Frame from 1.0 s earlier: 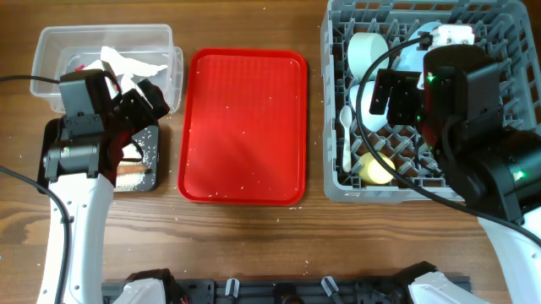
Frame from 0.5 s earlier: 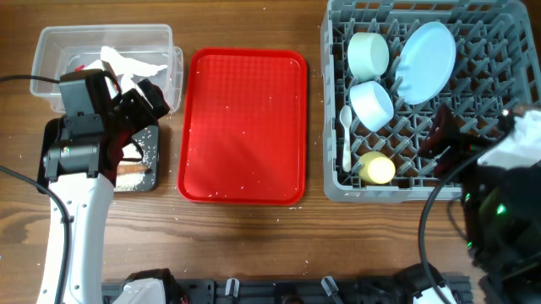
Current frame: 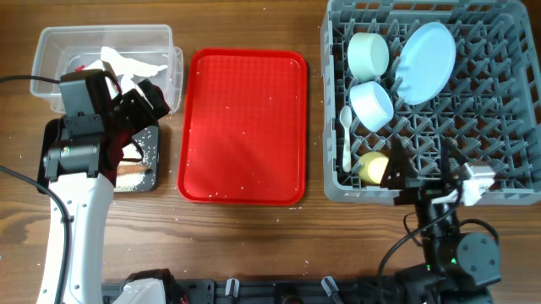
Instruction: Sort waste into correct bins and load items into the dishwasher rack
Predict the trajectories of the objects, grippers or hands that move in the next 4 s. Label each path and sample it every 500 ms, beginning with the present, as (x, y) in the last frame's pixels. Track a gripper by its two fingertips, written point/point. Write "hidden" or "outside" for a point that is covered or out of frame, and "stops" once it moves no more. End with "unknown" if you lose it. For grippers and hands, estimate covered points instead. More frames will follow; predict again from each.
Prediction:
robot's left gripper: (121, 114)/(159, 91) (121, 114)/(159, 91) (121, 114)/(159, 91) (117, 131)/(156, 107) (126, 158)/(167, 151) (130, 164)/(171, 157) stops
robot's right gripper: (397, 139)/(444, 139) (377, 153)/(418, 149) (369, 158)/(409, 154) stops

